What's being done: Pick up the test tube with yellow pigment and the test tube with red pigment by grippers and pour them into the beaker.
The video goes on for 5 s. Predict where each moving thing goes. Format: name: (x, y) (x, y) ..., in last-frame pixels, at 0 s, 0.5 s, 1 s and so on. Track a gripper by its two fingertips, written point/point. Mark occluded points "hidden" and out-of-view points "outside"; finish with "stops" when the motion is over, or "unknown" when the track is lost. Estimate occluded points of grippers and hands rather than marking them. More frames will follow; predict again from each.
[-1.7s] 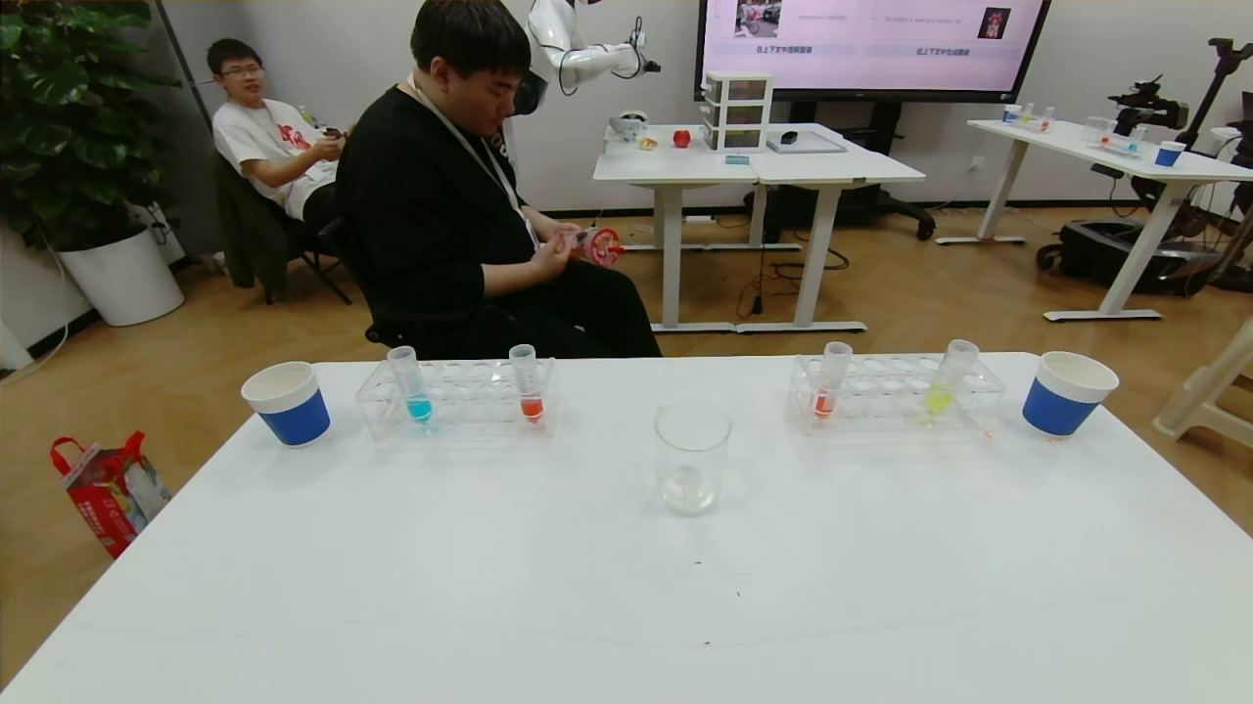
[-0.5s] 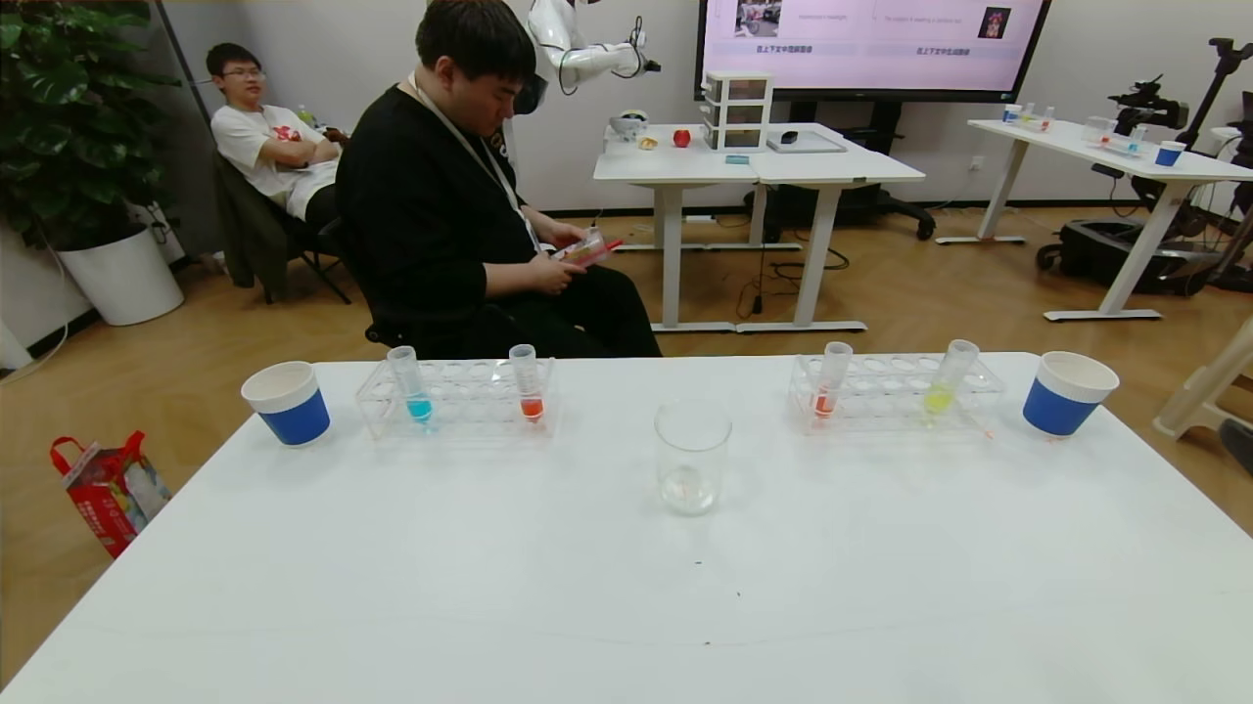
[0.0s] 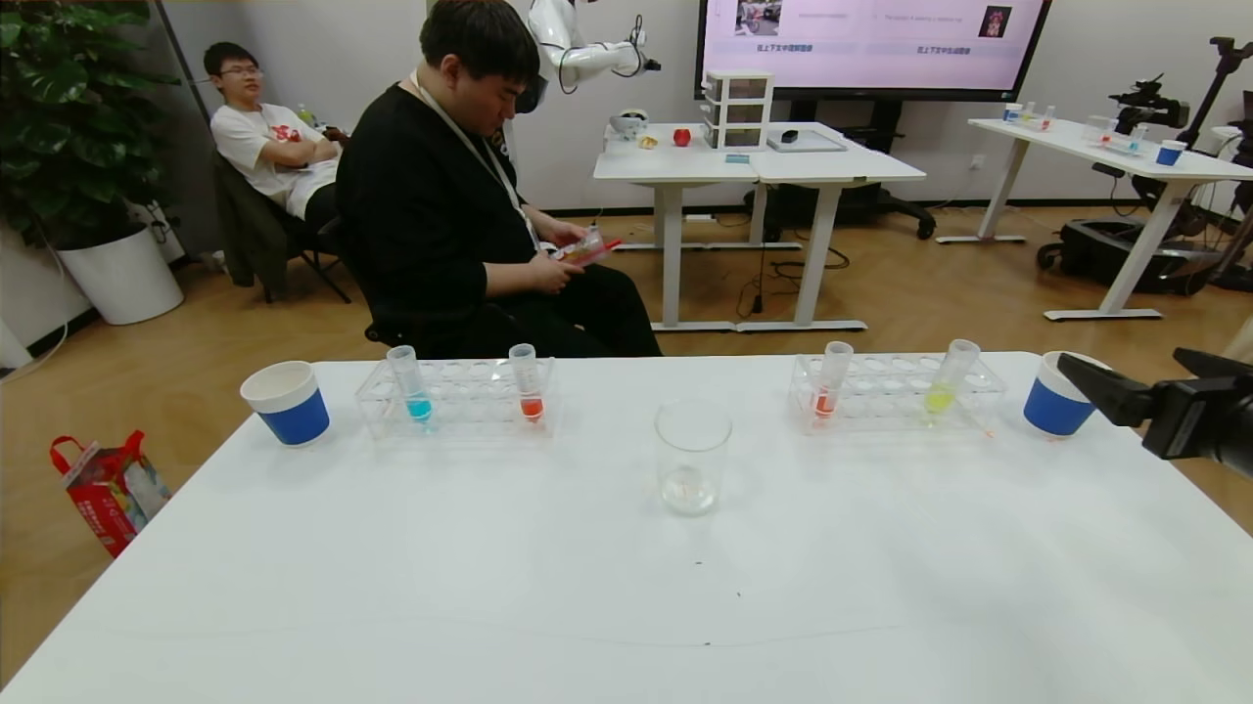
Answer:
test tube with yellow pigment: (948, 383) (948, 383) (948, 383) (948, 383) (948, 383) (951, 378) (953, 349) (954, 318) (941, 288) (836, 267) (772, 303)
robot's right gripper: (1071, 347)/(1180, 347) (984, 366)/(1070, 363) (950, 388)/(1025, 381) (933, 358)/(1004, 351) (922, 351)/(990, 344) (954, 341)/(973, 340) (964, 323)/(982, 321) (974, 266)/(993, 264) (942, 247)/(962, 245) (829, 226)/(849, 217) (754, 284)/(772, 265)

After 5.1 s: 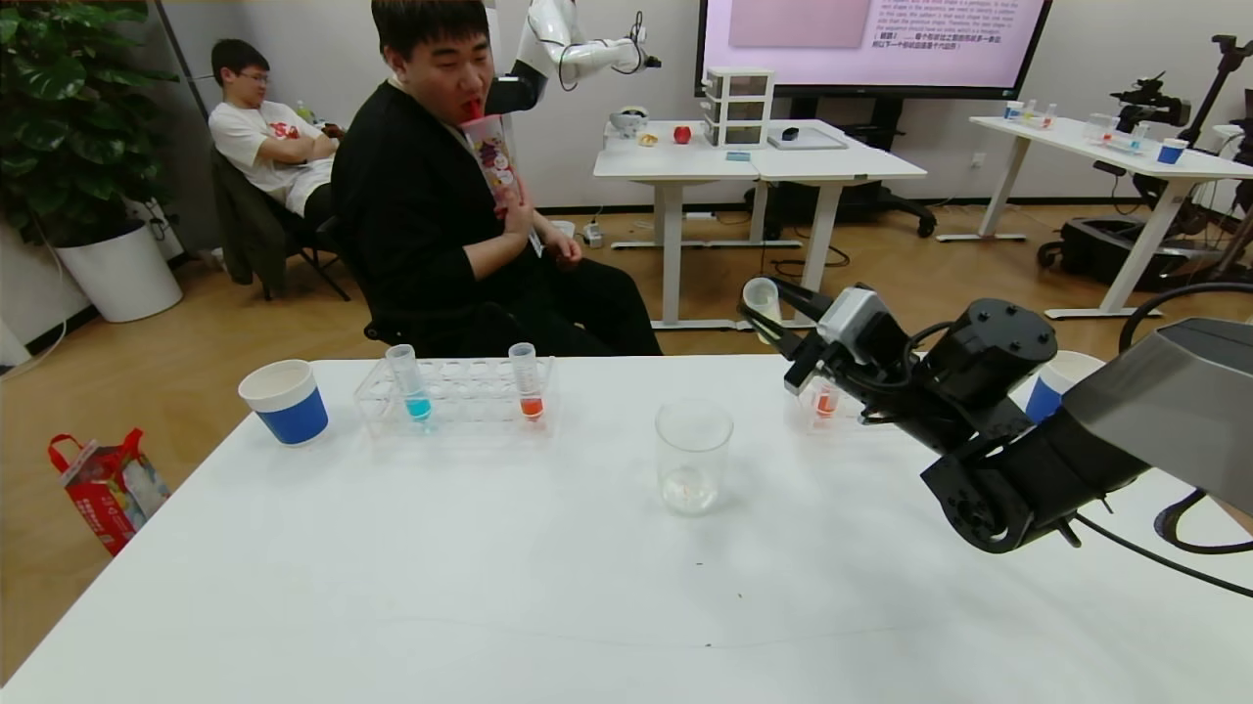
test tube with yellow pigment: (764, 309) (741, 344) (733, 351) (726, 357) (724, 355) (726, 346) (726, 334) (722, 323) (772, 264) (843, 248) (923, 288)
robot's right gripper: (747, 294)/(764, 274) (718, 340)/(730, 317) (708, 365)/(717, 341) (698, 363)/(705, 340) (704, 375)/(708, 355) (705, 360)/(708, 340) (704, 350)/(705, 331) (702, 337)/(702, 319) (720, 302)/(727, 275) (831, 193)/(856, 175) (915, 247)/(939, 244)

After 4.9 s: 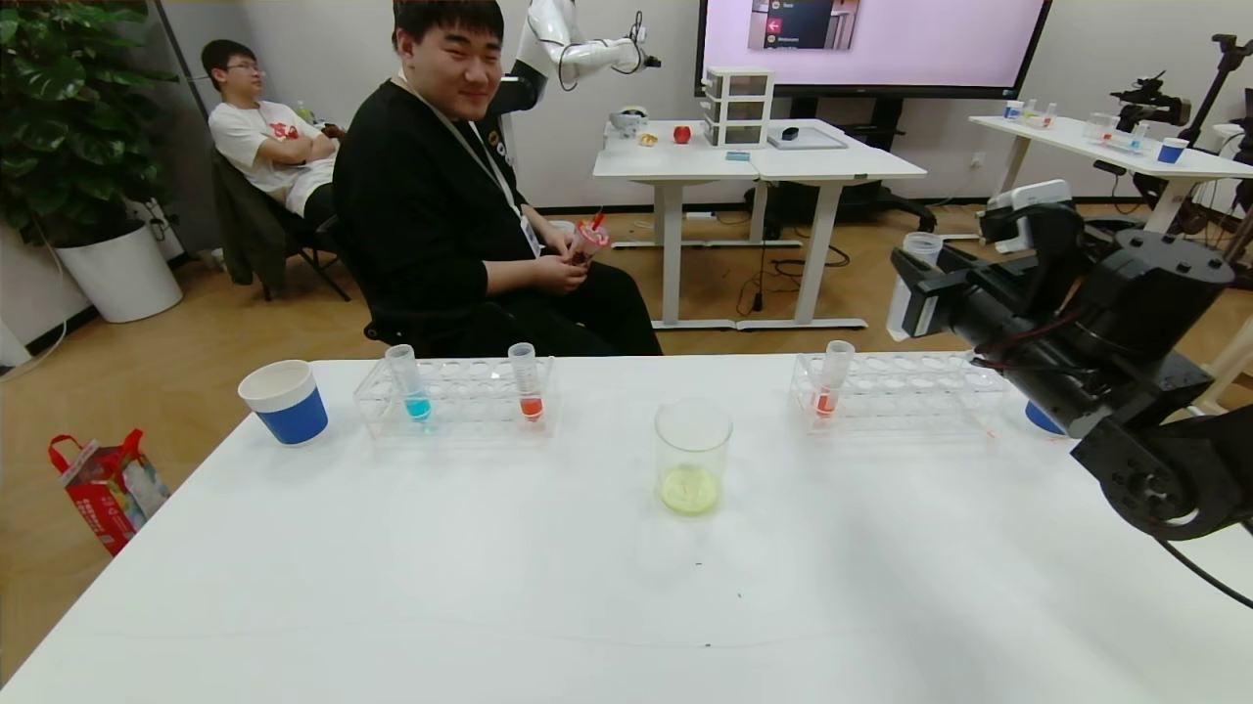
test tube with yellow pigment: (910, 287) (1003, 295) (1096, 302) (1103, 319) (1091, 347) (1079, 372) (1081, 387) stops
robot's right gripper: (901, 243)/(926, 239) (1014, 234)/(1040, 234) (1103, 253)/(1129, 254) (1108, 267)/(1133, 269) (1090, 305)/(1113, 307) (1062, 318)/(1121, 323) (1042, 295)/(1129, 300) (960, 275)/(1047, 273) (1016, 203)/(1125, 204) outside outside

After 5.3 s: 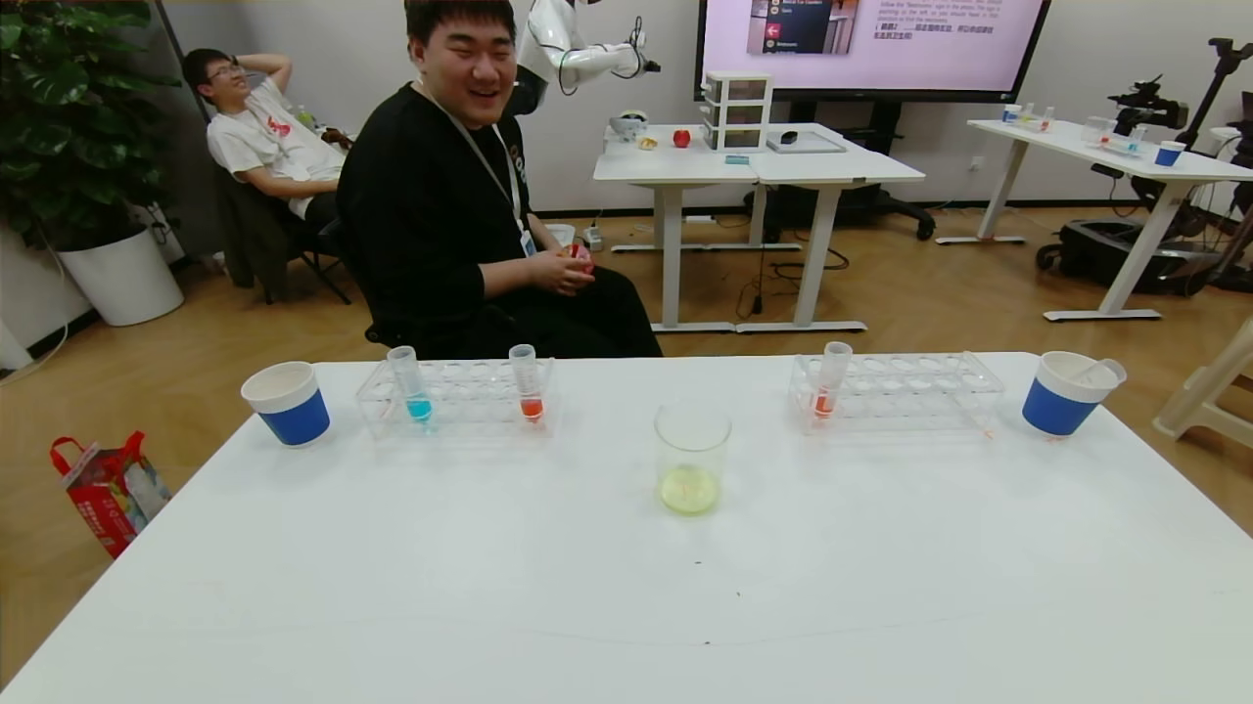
robot's left gripper: outside outside outside outside outside/(14, 598) (140, 356)/(270, 362) (387, 356)/(487, 354) (473, 404)/(560, 406) (496, 384)/(577, 386) (508, 365)/(584, 365) (508, 368)/(584, 368)

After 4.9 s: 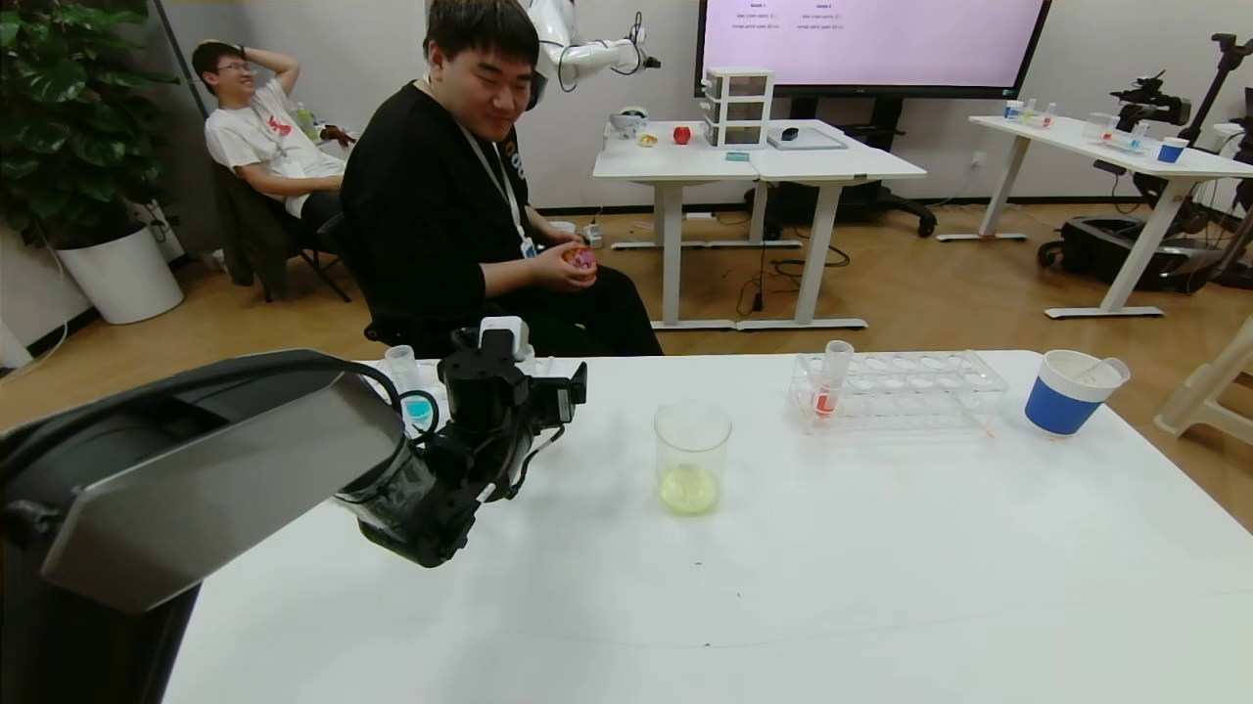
test tube with red pigment: (529, 387) (529, 387) (532, 387) (534, 378) (533, 347) (573, 343) (620, 344) (662, 355) (672, 358) (675, 334) (666, 334)
robot's left gripper: (508, 368)/(584, 368) (509, 369)/(583, 369) (534, 366)/(556, 366) (533, 356)/(554, 356) (528, 321)/(550, 321) (548, 302)/(571, 303) (630, 274)/(649, 288) (688, 338)/(702, 364) (689, 328)/(700, 355) (706, 320)/(711, 346) (691, 323)/(693, 347)

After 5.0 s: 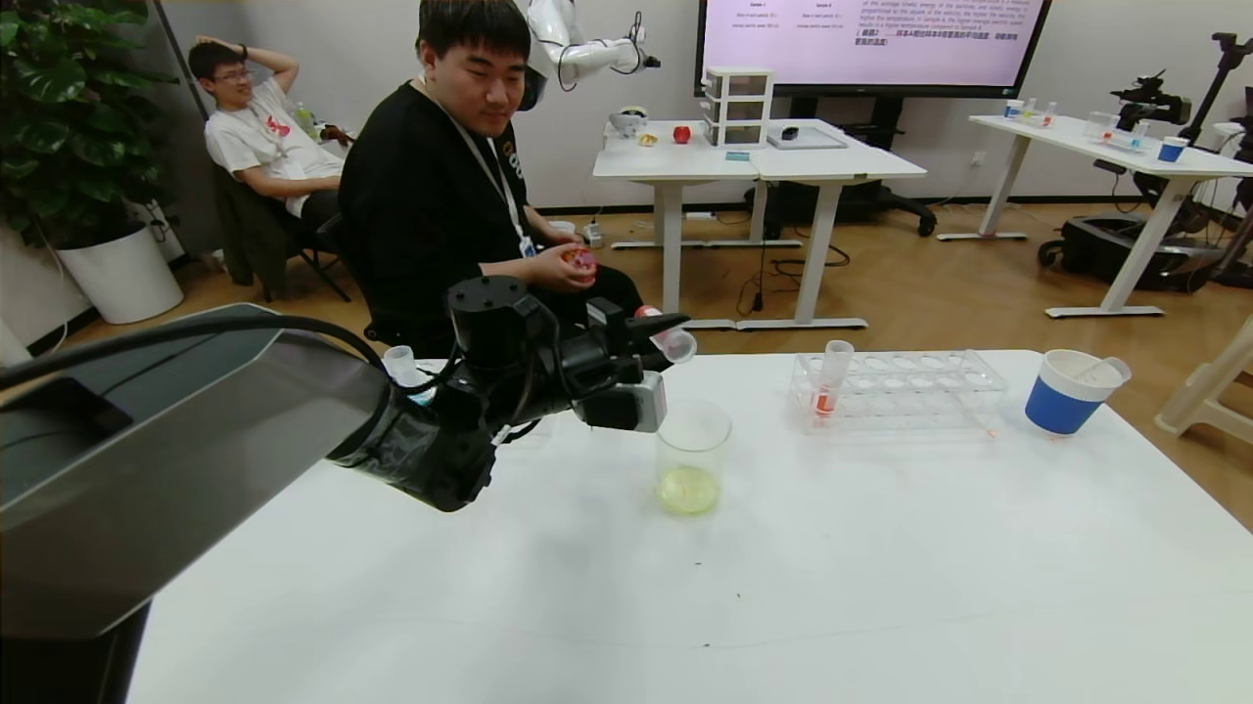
test tube with red pigment: (666, 334) (664, 336) (666, 339) (668, 341) (673, 347) (670, 338) (621, 308) (572, 278) (477, 281) (358, 300) (239, 320)
robot's left gripper: (691, 323)/(693, 347) (693, 329)/(693, 351) (697, 335)/(694, 354) (700, 342)/(695, 360) (703, 348)/(698, 366) (697, 314)/(700, 338) (606, 226)/(631, 236) (547, 250)/(573, 249) (419, 248)/(444, 246) (230, 262)/(258, 257) (214, 305)/(240, 300)

